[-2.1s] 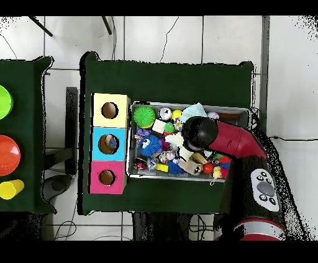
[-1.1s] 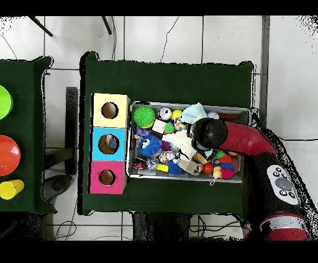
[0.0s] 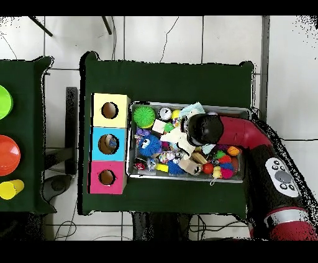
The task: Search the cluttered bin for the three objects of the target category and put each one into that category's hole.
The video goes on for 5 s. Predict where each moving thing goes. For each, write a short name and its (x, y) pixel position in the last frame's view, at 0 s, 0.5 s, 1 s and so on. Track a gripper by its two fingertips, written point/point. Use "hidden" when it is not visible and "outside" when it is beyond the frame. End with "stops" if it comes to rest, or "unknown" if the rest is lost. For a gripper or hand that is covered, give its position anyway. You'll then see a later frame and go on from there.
gripper: (192, 125)/(192, 125) (185, 122)/(189, 122) (181, 122)/(191, 122) (182, 123)/(192, 123) (179, 123)/(189, 122) (151, 132)/(161, 130) (131, 146)/(141, 143) (136, 157)/(145, 155) (141, 166)/(151, 164) (144, 168)/(154, 167) (149, 172)/(158, 171)

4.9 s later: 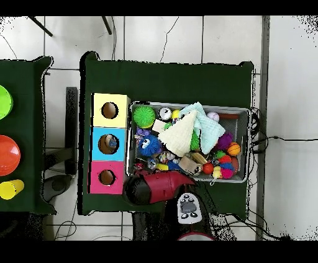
gripper: (148, 171)/(157, 170) (150, 172)/(159, 171) (151, 172)/(160, 171) (151, 166)/(160, 165) (151, 163)/(160, 162) (152, 163)/(156, 163) (153, 163)/(155, 163) (153, 163)/(155, 163) (153, 164)/(156, 164) (153, 165)/(156, 165) (153, 166)/(155, 166)

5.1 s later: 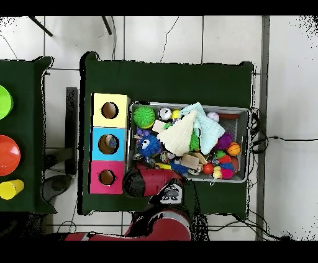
clear capsule ball with toy inside: (150, 161) (149, 162) (150, 159) (151, 157) (151, 157) (143, 160) (132, 163) (127, 166) (123, 168) (116, 171) (112, 167)
gripper: (152, 166)/(155, 166) (152, 168)/(155, 168) (154, 165)/(156, 165) (155, 162)/(158, 162) (154, 161)/(157, 161) (147, 166)/(150, 167) (134, 169)/(137, 169) (130, 173)/(133, 173) (127, 174)/(130, 174) (120, 179)/(123, 179) (116, 175)/(119, 175)

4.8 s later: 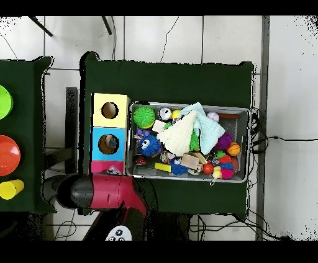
clear capsule ball with toy inside: (114, 172) (110, 162) (109, 151) (109, 149) (109, 149) (109, 149) (107, 147) hidden hidden hidden hidden
gripper: (118, 179)/(121, 180) (115, 171)/(118, 171) (110, 157)/(113, 158) (108, 155)/(111, 156) (108, 155)/(111, 156) (108, 155)/(111, 156) (107, 154)/(115, 156) (109, 151)/(119, 153) (111, 149)/(120, 152) (128, 141)/(138, 144) (147, 137)/(157, 141)

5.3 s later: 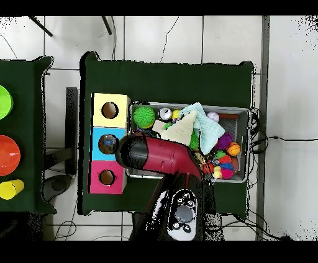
gripper: (149, 135)/(159, 139) (142, 140)/(151, 143) (142, 143)/(151, 145) (150, 140)/(159, 143) (165, 144)/(173, 148) (169, 149)/(178, 152) (180, 147)/(189, 151) (192, 148)/(192, 148) (180, 144)/(180, 144) (178, 142)/(178, 142) (168, 143)/(168, 143)

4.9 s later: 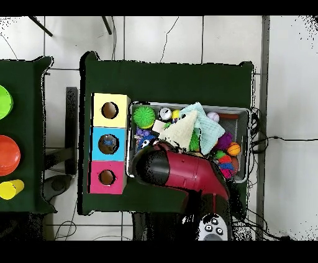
gripper: (171, 143)/(171, 143) (156, 143)/(156, 143) (168, 144)/(168, 144) (177, 147)/(177, 147) (177, 146)/(177, 146) (176, 149)/(176, 149) (173, 163)/(173, 163) (170, 169)/(170, 169) (165, 164)/(165, 164) (166, 158)/(166, 158) (166, 158)/(166, 158)

